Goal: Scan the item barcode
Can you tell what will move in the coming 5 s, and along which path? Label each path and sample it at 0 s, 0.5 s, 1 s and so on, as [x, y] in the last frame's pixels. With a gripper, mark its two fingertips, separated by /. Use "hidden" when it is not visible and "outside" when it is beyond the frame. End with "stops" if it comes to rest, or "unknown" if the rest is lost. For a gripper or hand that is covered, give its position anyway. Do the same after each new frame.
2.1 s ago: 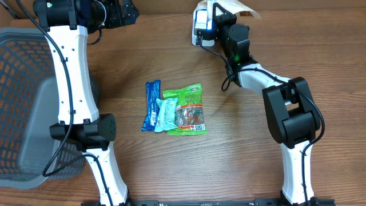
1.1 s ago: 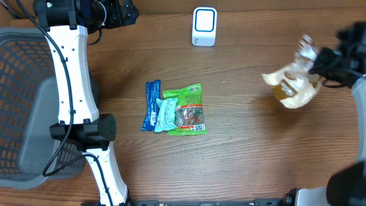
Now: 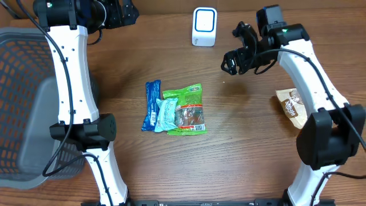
green candy bag: [185, 110] [185, 110] [191, 108] [204, 100] [217, 93] [210, 97] [232, 89] [241, 56] [226, 39] [224, 43] [234, 52]
small teal packet: [166, 114] [166, 114] [168, 113] [170, 108] [173, 104] stops
robot's right gripper: [223, 68]/[245, 60] [209, 77]/[222, 69] [189, 94]/[201, 90] [215, 89]/[215, 89] [229, 87]/[244, 95] [211, 91]/[211, 91] [246, 87]/[246, 87] [251, 46]/[251, 46] [242, 33]/[242, 33] [232, 31]/[232, 31] [240, 40]/[240, 40]

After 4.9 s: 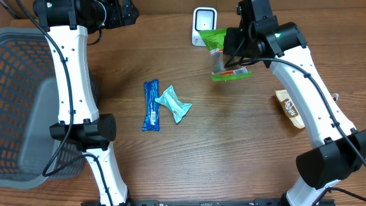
green candy bag: [226, 54] [241, 49] [227, 59] [226, 79] [225, 83] [226, 78] [215, 16] [211, 12] [209, 10] [213, 13] [218, 16]
robot's right gripper: [231, 44]/[231, 44] [258, 50]/[258, 50] [222, 77]/[235, 65] [214, 73]/[236, 57] [219, 80]/[238, 72] [228, 80]/[228, 80] [223, 8]/[223, 8] outside outside outside [213, 14]/[213, 14]

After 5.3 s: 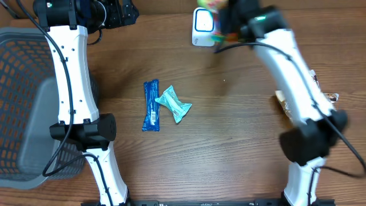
green candy bag: [220, 18] [319, 78] [321, 82] stops
robot's right gripper: [239, 19]/[239, 19] [321, 79]/[323, 81] [258, 32]/[274, 42] [182, 77]/[199, 81] [176, 93]/[190, 93] [171, 102]/[179, 101] [181, 89]/[181, 89] [198, 52]/[218, 48] [215, 50]/[234, 41] [177, 98]/[191, 87] [173, 97]/[174, 97]

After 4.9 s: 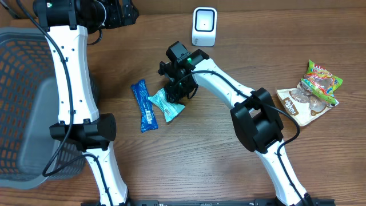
small teal packet: [166, 104] [166, 103] [170, 101] [180, 97] [188, 93] [196, 89] [202, 90] [205, 68] [205, 35] [205, 17] [207, 11]
robot's right gripper: [169, 100]/[176, 95] [184, 82]/[196, 81] [156, 111]/[169, 98] [190, 86]/[205, 87] [209, 69]/[229, 69] [195, 84]/[209, 78] [205, 85]/[207, 85] [211, 63]/[211, 63] [223, 30]/[224, 30] [208, 4]/[209, 3] outside

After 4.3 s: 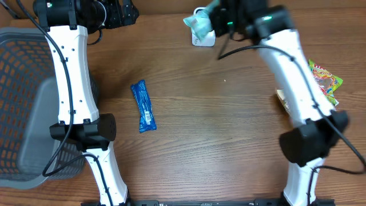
small teal packet: [204, 19] [206, 13] [208, 7] hidden hidden [210, 8] [210, 8] [211, 21] [212, 44] [233, 62] [283, 71]
robot's right gripper: [211, 16]/[213, 15] outside outside [214, 3]/[214, 2] [213, 3]/[213, 2] [211, 7]/[212, 6] [214, 1]/[215, 0] [209, 19]/[210, 18] [196, 59]/[197, 57] [279, 46]/[280, 46] [297, 60]/[309, 66]

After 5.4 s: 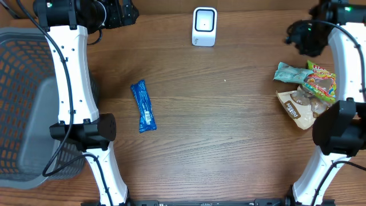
blue wrapped snack bar: [144, 106] [144, 106] [144, 106] [144, 106] [166, 96] [174, 94] [182, 92] [190, 89] [196, 95] [195, 91] [194, 86]
robot's right gripper: [279, 41]/[293, 48] [166, 75]/[182, 73] [136, 94]/[153, 87] [141, 96]/[150, 92] [171, 87]/[171, 87] [195, 74]/[215, 75] [196, 70]/[205, 62] [199, 73]/[203, 71] [205, 77]/[225, 84] [209, 94]/[211, 94] [208, 83]/[218, 90]

